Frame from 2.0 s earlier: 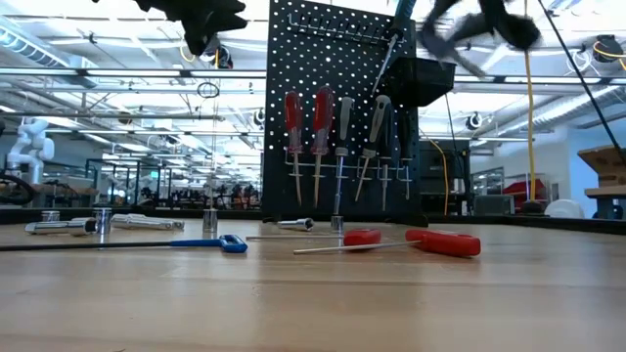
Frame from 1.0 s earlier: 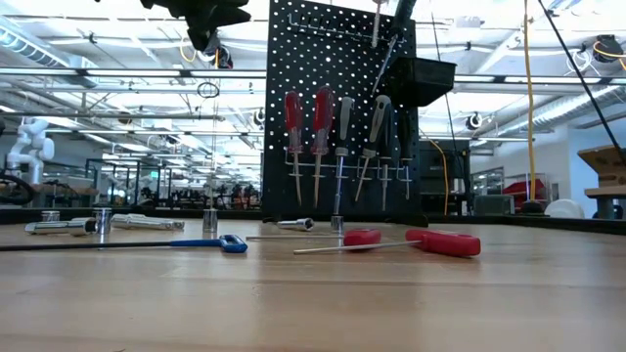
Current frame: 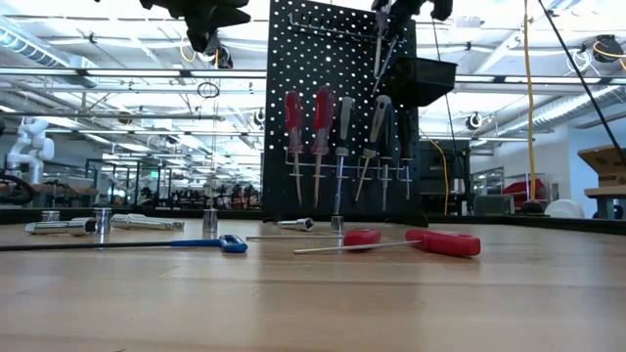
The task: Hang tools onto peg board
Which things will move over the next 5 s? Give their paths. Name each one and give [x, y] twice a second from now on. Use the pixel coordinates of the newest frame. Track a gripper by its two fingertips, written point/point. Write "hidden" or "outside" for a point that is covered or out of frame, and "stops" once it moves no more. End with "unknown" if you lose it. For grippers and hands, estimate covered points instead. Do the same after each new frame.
robot's right gripper: [377, 10]/[387, 14] [378, 14]/[388, 18] [368, 13]/[397, 23] outside/[401, 5] outside [398, 39]/[398, 39] [382, 57]/[382, 57] [361, 52]/[361, 52] [378, 22]/[378, 22] [398, 49]/[398, 49] [391, 63]/[391, 63]

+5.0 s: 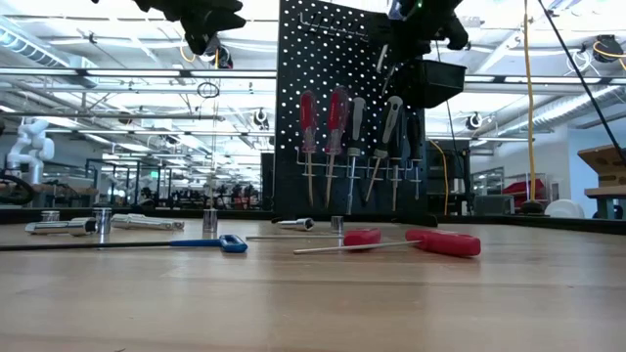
robot's left gripper: [244, 23]/[240, 10] [240, 31]/[236, 18] [240, 31]/[236, 18] [197, 43]/[189, 25] [167, 75]/[152, 55] [231, 173]/[223, 166] [204, 215]/[195, 210] [193, 229]/[184, 231] [180, 265]/[180, 266] [224, 141]/[224, 141] [204, 168]/[201, 165]
robot's right gripper: [391, 63]/[391, 63] [403, 57]/[403, 57] [408, 0]/[408, 0] [427, 1]/[427, 1] [435, 23]/[435, 23] [518, 41]/[518, 41] [557, 13]/[557, 13] [543, 15]/[543, 15] [540, 17]/[540, 17] [535, 14]/[535, 14] [509, 9]/[509, 9]

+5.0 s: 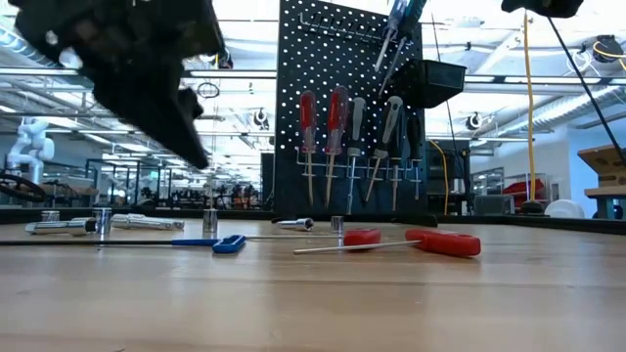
blue T-handle hex key: [155, 243] [155, 243] [164, 243] [178, 243] [196, 240] [203, 240] [203, 240] [213, 239] [222, 222] [240, 136] [259, 39]
robot's left gripper: [204, 168]/[201, 165] [215, 225]/[206, 226] [215, 250]/[207, 254] [214, 265]/[214, 265] [254, 147]/[254, 147] [239, 187]/[234, 186] [256, 219]/[247, 221] [254, 247]/[245, 252] [263, 249]/[263, 249] [296, 129]/[296, 129] [285, 20]/[285, 20]
robot's right gripper: [509, 9]/[509, 9] [509, 9]/[509, 9] [510, 10]/[510, 10] [504, 13]/[504, 13] [483, 5]/[483, 5] [460, 13]/[460, 13] [463, 16]/[463, 16] [464, 25]/[464, 25] [464, 26]/[464, 26] [424, 4]/[424, 4] outside

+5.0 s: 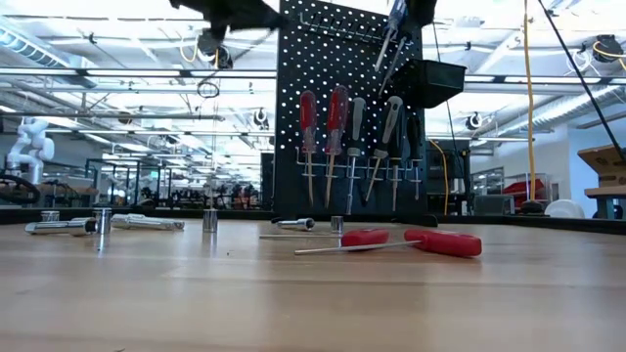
blue T-handle hex key: [259, 39] hidden hidden hidden hidden hidden hidden [378, 8] [376, 13] stops
robot's left gripper: [285, 20]/[285, 20] outside outside outside outside outside outside outside outside stops
robot's right gripper: outside outside outside outside outside outside outside [380, 4]/[380, 4] [380, 16]/[380, 16] [374, 16]/[374, 16] [376, 27]/[376, 27]

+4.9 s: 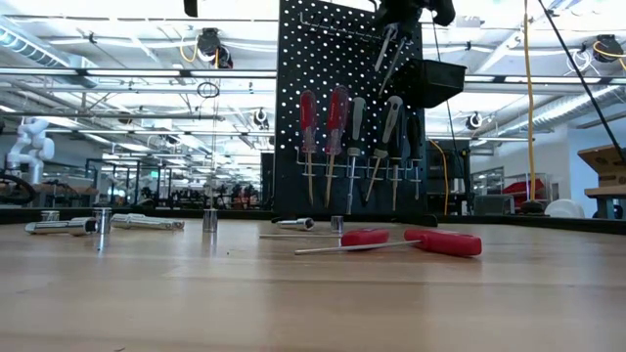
blue T-handle hex key: [374, 17] [372, 22] [370, 29] [369, 36] stops
red T-handle hex key: [348, 238] [348, 238] [348, 238] [348, 238] [348, 238] [348, 238] [348, 238] [349, 238] [350, 238] [352, 210] [355, 154]
robot's left gripper: outside outside outside outside outside [240, 15]/outside [258, 105]/[244, 96] [319, 193]/[300, 197] [340, 241]/[325, 246] [329, 246]/[329, 247] [348, 118]/[348, 118]
robot's right gripper: [376, 24]/[376, 24] [375, 39]/[375, 39] [369, 47]/[369, 47] [368, 57]/[371, 58] [361, 45]/[377, 49] [349, 1]/[364, 15] [372, 24]/[385, 44] [413, 21]/[426, 45] [430, 23]/[443, 47] [430, 23]/[443, 47] [414, 15]/[429, 37]

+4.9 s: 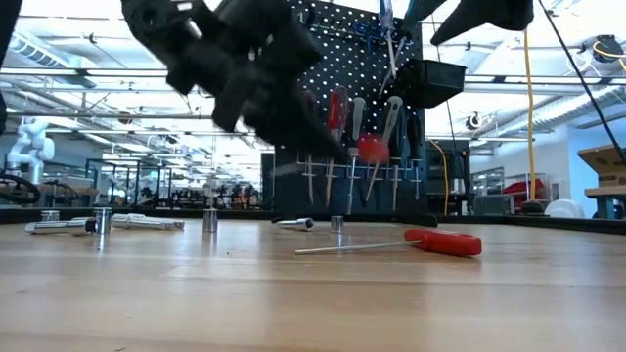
red T-handle hex key: [355, 154] hidden hidden hidden hidden hidden hidden hidden [368, 14] [362, 12] [355, 18]
robot's left gripper: [343, 157]/[343, 157] [335, 20]/[335, 20] outside outside outside outside outside outside outside outside outside
robot's right gripper: [421, 21]/[434, 43] outside outside outside outside outside outside outside [369, 4]/[369, 4] [360, 34]/[360, 34] [351, 49]/[351, 49]

